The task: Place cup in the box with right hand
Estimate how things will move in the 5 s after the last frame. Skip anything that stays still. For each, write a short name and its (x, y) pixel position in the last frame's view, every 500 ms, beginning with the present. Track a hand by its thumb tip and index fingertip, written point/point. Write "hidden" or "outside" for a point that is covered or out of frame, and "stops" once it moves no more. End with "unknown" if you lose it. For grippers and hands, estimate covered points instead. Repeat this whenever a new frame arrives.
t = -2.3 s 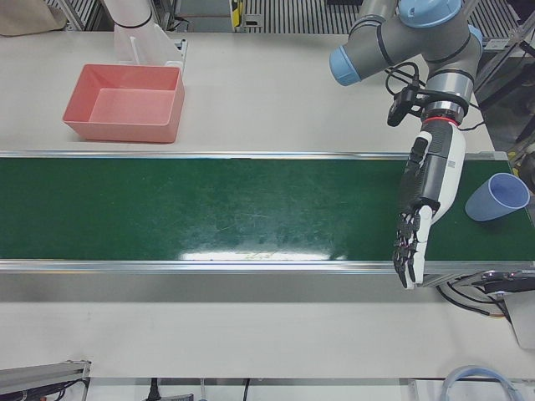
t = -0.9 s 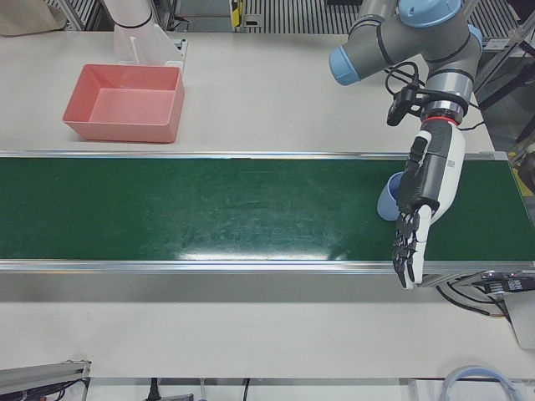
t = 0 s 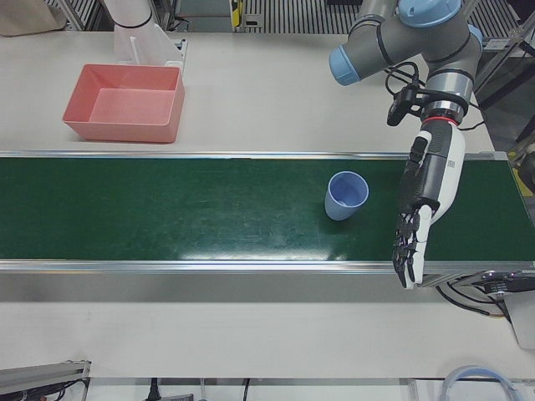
blue plastic cup: (345, 195) (313, 195) (280, 195) (247, 195) (213, 195) (180, 194) (147, 194) (115, 194) (82, 194) (50, 194) (19, 194)

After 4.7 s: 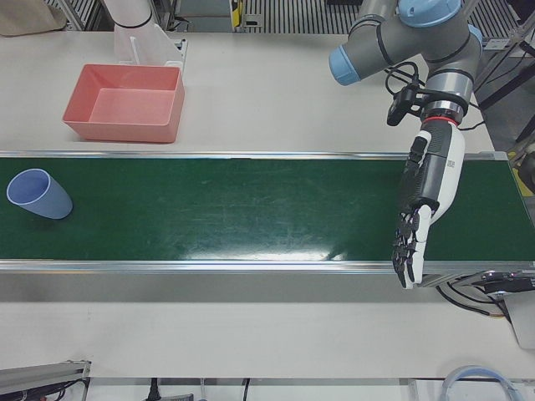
blue plastic cup: (38, 194) (9, 194) hidden hidden hidden hidden hidden hidden hidden hidden hidden

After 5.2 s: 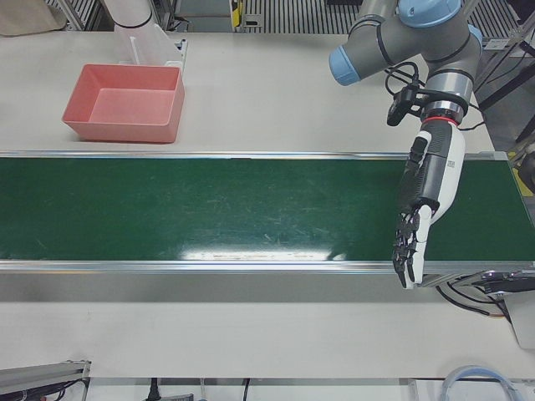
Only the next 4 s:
blue plastic cup: hidden hidden (57, 70) (84, 83) (112, 96) (132, 105) (136, 105) (140, 106) (140, 109)
left robot hand: outside outside (39, 50)/(73, 62) (58, 42)/(90, 69) (77, 33)/(106, 76) (90, 28)/(117, 81) outside outside outside

